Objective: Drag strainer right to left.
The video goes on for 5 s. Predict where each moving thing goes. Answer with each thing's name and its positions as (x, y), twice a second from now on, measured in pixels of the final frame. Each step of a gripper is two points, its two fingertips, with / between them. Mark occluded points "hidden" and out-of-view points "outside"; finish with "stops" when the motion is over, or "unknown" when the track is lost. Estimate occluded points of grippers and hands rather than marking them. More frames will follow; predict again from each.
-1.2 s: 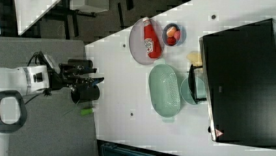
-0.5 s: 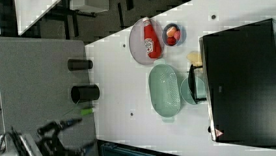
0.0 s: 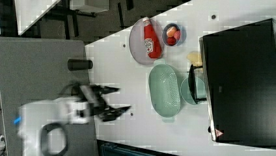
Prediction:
green oval strainer: (164, 90) (164, 90) (162, 90) (160, 90) (157, 90) (148, 92) (138, 95) (131, 94) (123, 93) (119, 95) (116, 97)
black robot gripper: (120, 89)/(131, 107) (151, 87)/(157, 104) (158, 85)/(162, 102) (156, 84)/(160, 101) (154, 83)/(157, 99) (145, 85)/(147, 101) (135, 87)/(136, 102) (127, 86)/(128, 101) (119, 85)/(120, 99) (119, 88)/(119, 101) (118, 89)/(119, 102)

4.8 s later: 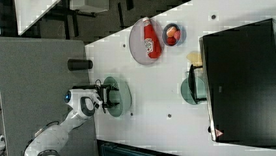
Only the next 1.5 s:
black robot gripper: (119, 90)/(120, 103) (115, 87)/(117, 101) (111, 84)/(114, 98) (90, 67)/(100, 84)

